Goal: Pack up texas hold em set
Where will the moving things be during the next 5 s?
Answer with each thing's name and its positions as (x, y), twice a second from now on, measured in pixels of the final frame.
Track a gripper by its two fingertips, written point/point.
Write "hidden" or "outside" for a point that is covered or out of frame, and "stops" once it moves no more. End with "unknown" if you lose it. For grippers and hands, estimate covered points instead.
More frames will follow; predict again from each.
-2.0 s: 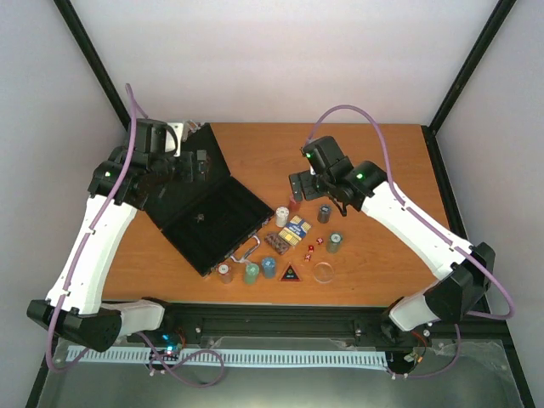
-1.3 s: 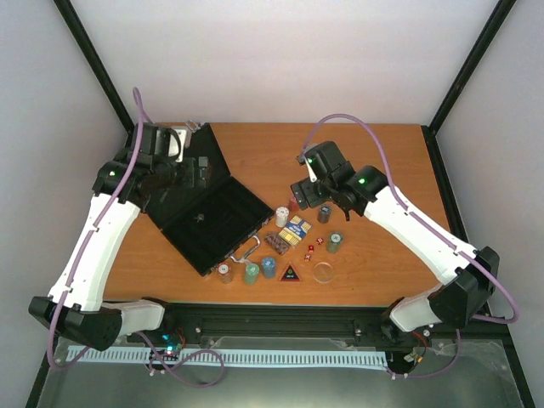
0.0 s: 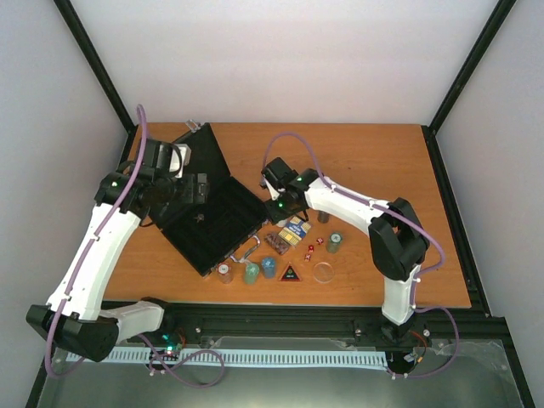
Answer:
white chip stack: (281, 217) (281, 217) (281, 217) (281, 217) (281, 217) (272, 202) (259, 187) (239, 176) (234, 183) (236, 190) (239, 193)
robot's left gripper: (174, 186)/(209, 187) (175, 189)/(209, 190) (176, 189)/(211, 190) (177, 190)/(211, 191) (177, 190)/(211, 191) (177, 192)/(211, 193) (177, 197)/(210, 198) (177, 200)/(210, 202) stops
robot's right gripper: (269, 217)/(284, 210) (275, 215)/(291, 207) (275, 217)/(292, 210) (272, 218)/(289, 211) (274, 221)/(290, 214) (278, 219)/(287, 215) (255, 188)/(265, 184) (232, 176)/(242, 173) (228, 182)/(237, 180) (231, 192)/(253, 186) (242, 178)/(270, 168)

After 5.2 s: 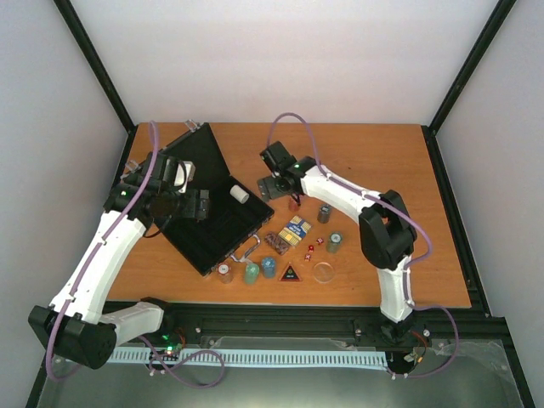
red chip stack: (294, 202) (294, 202) (294, 202) hidden (260, 190) (254, 200) (252, 201) (250, 201) (249, 201) hidden (254, 207)
robot's right gripper: (267, 191)/(294, 182) (288, 203)/(313, 195) (290, 205)/(301, 202) (279, 192)/(289, 190) (248, 195)/(257, 193) (249, 202)/(259, 199) (247, 203)/(257, 200) (243, 200)/(253, 198) (245, 214)/(265, 208) (250, 198)/(278, 188) (278, 205)/(302, 195)

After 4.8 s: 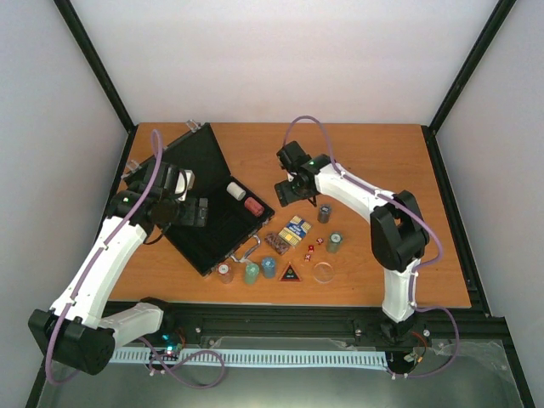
red chip stack: (254, 207) (253, 206) (251, 205) (246, 199) stops
black chip stack: (324, 213) (324, 213) (324, 213) (324, 213) (324, 213) (324, 213) (324, 213) (324, 213) (314, 201) (293, 187) (238, 186)
robot's right gripper: (282, 199)/(307, 190) (268, 215)/(290, 203) (256, 209)/(278, 198) (247, 203)/(269, 194) (253, 194)/(280, 183) (302, 199)/(330, 192) (311, 216)/(335, 209) (317, 213)/(334, 209) (318, 212)/(329, 210) (291, 178)/(302, 178) (235, 183)/(245, 183)

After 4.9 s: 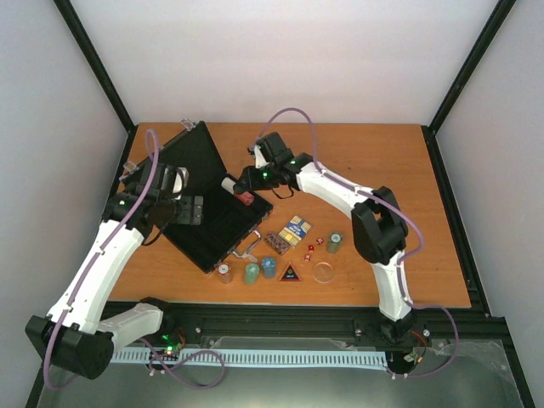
black chip stack: (241, 186) (220, 185) (223, 194) (226, 197) stops
dark green chip stack: (334, 242) (334, 242) hidden hidden hidden (334, 242) (334, 242) (334, 242) (331, 236) (306, 198) (255, 196)
robot's right gripper: (240, 183)/(249, 183) (217, 182)/(227, 182) (220, 192)/(230, 191) (215, 192)/(231, 189) (211, 192)/(239, 188) (271, 192)/(300, 188) (325, 239)/(353, 236) (326, 242)/(346, 240) (329, 240)/(341, 240) (304, 194)/(316, 194) (255, 193)/(265, 193)

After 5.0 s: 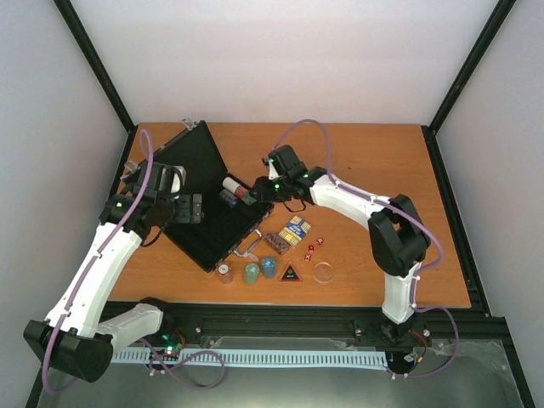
dark green chip stack: (252, 196) (239, 202) (235, 201) (235, 202) (240, 206) stops
robot's right gripper: (251, 193)/(262, 194) (239, 199)/(250, 199) (234, 201)/(244, 201) (232, 201)/(247, 199) (235, 199)/(257, 195) (259, 196)/(288, 186) (286, 200)/(316, 202) (283, 217)/(312, 224) (279, 219)/(307, 228) (269, 222)/(297, 222) (270, 235)/(292, 226)

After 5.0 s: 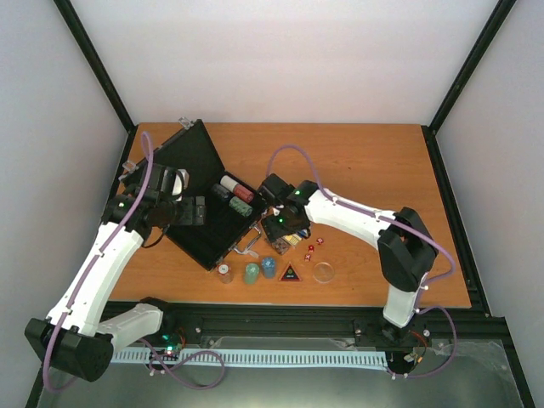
brown chip stack: (277, 243) (277, 243) (276, 244) (274, 245) (258, 230) (226, 221) (211, 230) (203, 238) (207, 241) (210, 242) (213, 240)
robot's left gripper: (171, 210)/(205, 210) (169, 209)/(203, 206) (166, 211)/(200, 207) (165, 211)/(199, 207) (159, 205)/(194, 200) (133, 202)/(168, 190) (132, 210)/(167, 198) (130, 220)/(165, 208) (128, 224)/(164, 213) stops
robot's right gripper: (269, 235)/(291, 226) (268, 244)/(284, 234) (269, 250)/(283, 241) (268, 251)/(278, 244) (263, 239)/(273, 232) (222, 224)/(232, 216) (201, 242)/(210, 234) (199, 244)/(207, 236) (203, 249)/(216, 237) (201, 247)/(218, 231) (211, 220)/(237, 203)

